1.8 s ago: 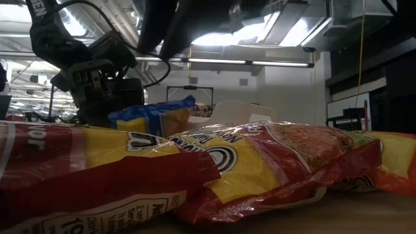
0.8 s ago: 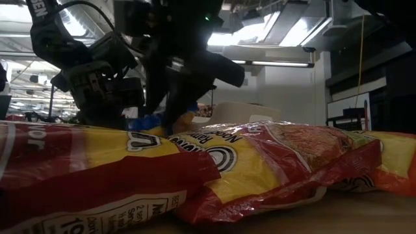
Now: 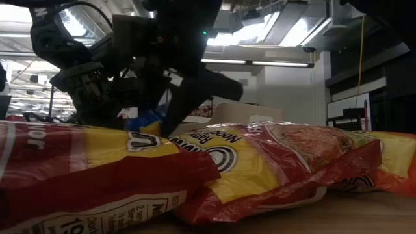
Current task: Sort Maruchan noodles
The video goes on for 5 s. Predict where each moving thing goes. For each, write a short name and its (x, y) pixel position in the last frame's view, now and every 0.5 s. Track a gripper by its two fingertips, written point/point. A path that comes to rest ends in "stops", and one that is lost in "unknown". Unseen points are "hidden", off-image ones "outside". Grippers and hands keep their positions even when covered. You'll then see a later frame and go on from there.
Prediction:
blue and yellow noodle packet: (150, 129) (151, 121) (151, 112) (152, 99) (156, 75) (155, 64) (158, 84) (166, 96) (161, 107) (159, 114) (159, 114)
robot's left gripper: (117, 154)/(117, 154) (115, 153)/(115, 153) (113, 111)/(112, 105) (127, 27)/(125, 20) outside outside outside outside outside stops
robot's right gripper: (165, 138)/(146, 124) (162, 139)/(152, 131) (162, 141)/(157, 136) (159, 77)/(158, 76) (171, 65)/(171, 65) (168, 49)/(168, 50) (169, 72)/(169, 72) (176, 83)/(176, 83) (172, 103)/(172, 104) (168, 99)/(173, 103) (165, 71)/(165, 75)

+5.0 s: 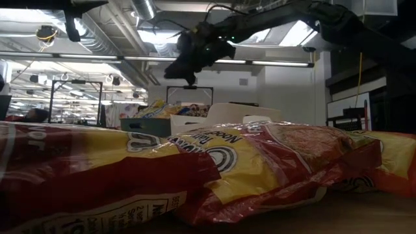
red and yellow noodle packet: hidden hidden hidden hidden hidden hidden hidden (91, 138) (116, 139) (133, 141) (134, 141)
robot's left gripper: (108, 0)/outside outside (111, 7)/(110, 2) (88, 66)/(87, 61) (57, 96)/(56, 95) (3, 122)/(3, 121) outside (15, 162)/(15, 162) (60, 181)/(60, 181) (70, 177)/(70, 177) (72, 177)/(72, 177)
robot's right gripper: (165, 71)/(165, 75) (166, 110)/(167, 111) (167, 79)/(168, 80) (214, 1)/(214, 5) outside outside (291, 40)/(287, 44) (177, 9)/(177, 15) (160, 64)/(169, 89) (151, 67)/(178, 97) (157, 79)/(159, 98)

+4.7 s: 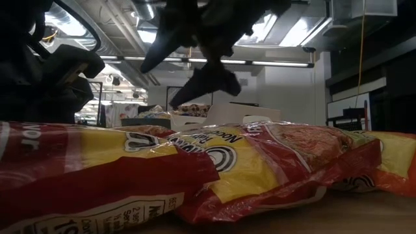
red and yellow noodle packet: (133, 141) (134, 141) (135, 142) (135, 143) (136, 142) (145, 119) (165, 101) (194, 91) (217, 85) (220, 109) (220, 122)
robot's left gripper: (71, 177)/(71, 177) (72, 177)/(72, 177) (77, 176)/(77, 176) (87, 173)/(87, 173) (94, 169)/(94, 169) (107, 136)/(107, 136) (142, 86)/(142, 86) (177, 54)/(177, 54) (184, 41)/(184, 41) (182, 46)/(182, 46) (182, 47)/(182, 47)
robot's right gripper: (143, 74)/(171, 104) (168, 93)/(159, 94) (169, 136)/(154, 129) (182, 155)/(165, 148) (177, 155)/(176, 155) (164, 112)/(164, 112) (182, 88)/(182, 88) (211, 63)/(211, 63) (223, 53)/(223, 53) (224, 87)/(224, 87) (234, 109)/(234, 109)

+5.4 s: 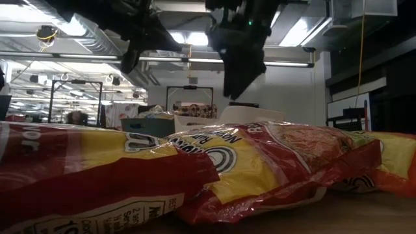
orange and yellow noodle packet: (372, 162) (372, 162) (372, 162) (372, 162) (372, 162) (346, 159) (338, 122) (330, 85) (317, 70) (296, 89) (276, 108)
red and yellow noodle packet: (266, 169) (266, 169) (266, 169) (266, 169) (266, 169) (266, 169) (260, 169) (254, 169) (250, 170) stops
red and yellow noodle packet: (88, 179) (88, 179) (88, 179) (88, 179) (88, 179) (88, 179) (81, 179) (75, 179) (72, 179) stops
robot's left gripper: (182, 48)/(182, 48) (178, 41)/(178, 41) outside outside outside outside outside outside outside outside (117, 7)/(117, 7)
robot's right gripper: (226, 98)/(233, 100) (255, 63)/(263, 65) outside/(309, 14) outside/(386, 17) outside/(378, 117) (413, 179)/(370, 170) (390, 186)/(388, 185) (405, 100)/(405, 100) (345, 34)/(345, 34) (291, 63)/(291, 63) (275, 94)/(275, 94)

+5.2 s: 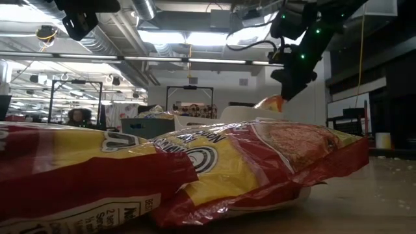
orange and yellow noodle packet: (268, 116) (271, 116) (269, 119) (269, 126) hidden hidden hidden hidden hidden hidden hidden
red and yellow noodle packet: (250, 170) (250, 170) (250, 170) (250, 170) (250, 170) (250, 170) (250, 170) (238, 168) (235, 168) (243, 168) (244, 167)
robot's left gripper: (119, 8)/(119, 8) (119, 8)/(119, 8) (119, 8)/(119, 8) (119, 9)/(119, 9) (112, 5)/(112, 5) (98, 10)/(98, 10) (91, 46)/(91, 46) (86, 86)/(86, 86) (100, 110)/(100, 110) (121, 160)/(121, 160) (137, 165)/(137, 165)
robot's right gripper: (280, 103)/(280, 103) (280, 102)/(280, 102) (282, 108)/(282, 108) (275, 116)/(279, 117) (269, 101)/(278, 106) (280, 48)/(288, 68) (338, 10)/(327, 75) (304, 93)/(310, 145) (313, 91)/(310, 139) (305, 103)/(300, 126) (339, 187)/(315, 180)

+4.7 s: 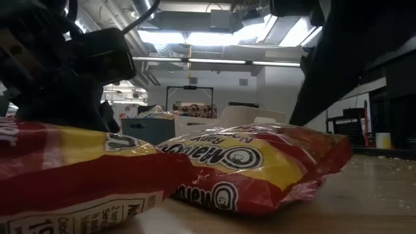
red and yellow noodle packet: (247, 168) (242, 167) (244, 162) (234, 115) (221, 54) (220, 104) (221, 113) stops
red and yellow noodle packet: (75, 176) (73, 179) (73, 179) (73, 179) (73, 179) (73, 179) (73, 179) (73, 179) (73, 179) (74, 179) (86, 181)
robot's left gripper: (126, 167)/(126, 167) (140, 165)/(140, 165) (145, 161)/(145, 161) (169, 76)/(169, 76) (186, 30)/(186, 30) (189, 78)/(189, 78) (186, 87)/(186, 87) (171, 51)/(171, 51) outside outside outside
robot's right gripper: (303, 106)/(296, 126) (331, 189)/(317, 184) (329, 190)/(328, 189) (279, 102)/(279, 102) (254, 69)/(254, 69) (250, 93)/(250, 93) (257, 110)/(257, 110) (265, 67)/(264, 73) outside outside/(179, 53) (143, 130)/(174, 160)

